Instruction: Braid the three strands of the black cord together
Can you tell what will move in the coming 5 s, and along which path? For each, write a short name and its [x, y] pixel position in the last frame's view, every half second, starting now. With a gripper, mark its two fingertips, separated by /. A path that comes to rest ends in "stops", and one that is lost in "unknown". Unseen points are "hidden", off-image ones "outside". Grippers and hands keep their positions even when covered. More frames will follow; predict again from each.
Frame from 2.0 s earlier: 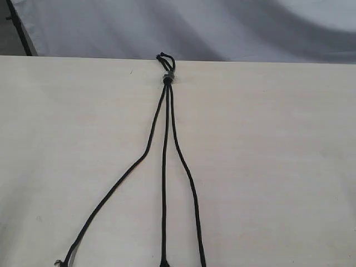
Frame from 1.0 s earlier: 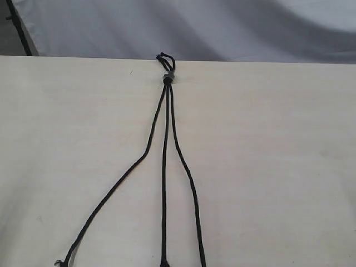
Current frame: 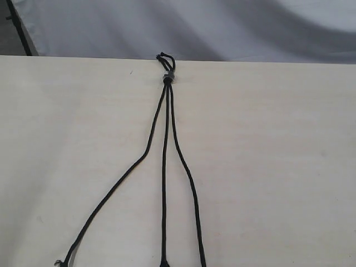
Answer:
black three-strand cord: [158, 165] [158, 165] [158, 165] [158, 165] [163, 161] [172, 156] [181, 154] stops
robot's left gripper: outside outside outside [35, 123]/[35, 123] [36, 120]/[37, 120] [36, 120]/[36, 120] [36, 119]/[37, 119] [36, 119]/[37, 119] [36, 119]/[37, 119] [72, 125]/[72, 125] [179, 162]/[204, 175]
robot's right gripper: outside outside [208, 143]/[208, 143] [151, 190]/[165, 183] [166, 197]/[167, 197] [272, 97]/[273, 96] [281, 144]/[282, 144] [280, 148]/[281, 148] [274, 150]/[293, 148] [289, 113]/[299, 112] [305, 90]/[305, 90]

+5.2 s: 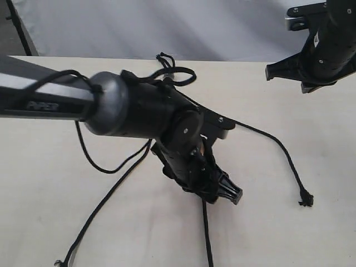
black three-strand cord: [182, 154] [176, 151] [157, 139] [153, 144] [150, 149] [150, 149] [150, 149] [151, 149] [158, 145] [171, 134] [169, 137]
robot's left gripper: [192, 182]/[218, 199] [201, 198]/[202, 198] [123, 123]/[124, 124] [77, 149]/[78, 149] [75, 163]/[89, 168] [39, 98]/[45, 99] outside stops
robot's right gripper: [305, 90]/[305, 90] [303, 87]/[303, 87] [301, 88]/[301, 88] [300, 87]/[300, 87] [295, 89]/[295, 89] [211, 109]/[211, 109] [89, 184]/[111, 171] [79, 208]/[109, 192] [116, 206]/[117, 205] [210, 103]/[211, 103] [256, 136]/[257, 136]

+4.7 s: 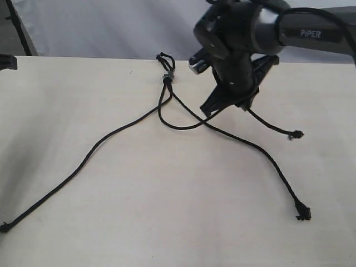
black three-strand cord: [177, 130] [163, 141] [150, 152] [144, 154] [151, 150] [154, 152] [154, 152] [154, 152] [154, 152] [146, 151] [139, 149]
robot's left gripper: outside outside outside outside outside [2, 84]/[3, 84] [113, 109]/[113, 110] [131, 165]/[152, 178] [130, 184]/[148, 197] [135, 184]/[136, 185] [119, 156]/[120, 157]
robot's right gripper: [243, 109]/[244, 108] [257, 145]/[258, 145] [246, 164]/[247, 163] [159, 164]/[160, 163] [246, 136]/[247, 135] [250, 154]/[251, 154] [236, 157]/[261, 151] [236, 157]/[262, 151] [236, 157]/[262, 152] [236, 158]/[262, 152] [249, 155]/[250, 155]

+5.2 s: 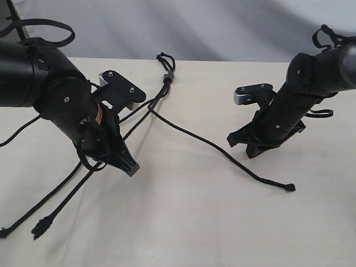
black three-strand cord: [137, 147] [137, 147] [137, 147] [137, 141] [142, 128] [142, 137] [147, 142] [168, 155] [165, 145] [155, 149] [155, 149]
robot's left gripper: [114, 155]/[115, 156] [114, 155]/[115, 156] [114, 155]/[115, 156] [108, 127]/[109, 128] [79, 101]/[80, 102] [89, 121]/[90, 121] [84, 150]/[85, 150] [151, 192]/[152, 193] [93, 136]/[93, 136] [85, 150]/[86, 151] [84, 152]/[85, 152]
robot's right gripper: [250, 155]/[250, 155] [224, 150]/[229, 148] [213, 160]/[230, 151] [230, 152]/[231, 151] [255, 147]/[256, 146] [249, 149]/[254, 147] [240, 138]/[267, 128] [246, 110]/[274, 98] [244, 112]/[273, 100] [165, 168]/[191, 151] [121, 196]/[149, 175]

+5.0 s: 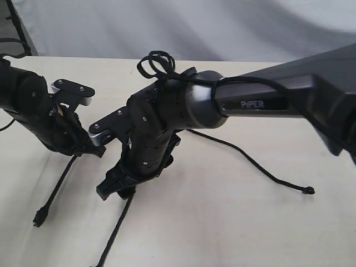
black three-strand cord: [155, 149] [166, 147] [175, 140] [183, 133] [182, 140] [169, 147] stops
robot's left gripper: [84, 152]/[85, 152] [84, 152]/[85, 153] [84, 153]/[85, 154] [84, 154]/[84, 154] [80, 158]/[81, 159] [74, 159]/[85, 164] [88, 157]/[103, 164] [184, 165]/[200, 174] [236, 193]/[252, 206] [225, 200]/[241, 212] [227, 203]/[228, 205]
robot's right gripper: [121, 196]/[149, 175] [147, 184]/[148, 183] [219, 122]/[220, 121] [245, 129]/[245, 128] [239, 164]/[239, 163] [235, 133]/[236, 133] [239, 150]/[240, 149] stops

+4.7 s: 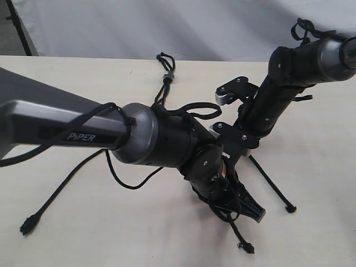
black three-strand cord: [172, 146] [168, 146] [148, 136] [143, 137] [156, 144] [171, 148] [171, 147] [173, 147] [177, 136] [180, 131] [180, 132]
robot's left gripper: [222, 198]/[238, 209] [212, 207]/[213, 208] [82, 120]/[83, 121] [53, 138]/[53, 139] [65, 160]/[66, 161] [126, 157]/[127, 157] [99, 161]/[99, 161] [99, 166]/[100, 167] [97, 167]/[98, 168] stops
robot's right gripper: [238, 147]/[239, 147] [238, 147]/[239, 146] [239, 147]/[239, 146] [239, 148]/[239, 147] [230, 152]/[247, 142] [229, 134]/[255, 120] [164, 193]/[189, 168] [159, 224]/[177, 200] [192, 160]/[192, 158] [235, 128]/[235, 126] [239, 158]/[240, 157]

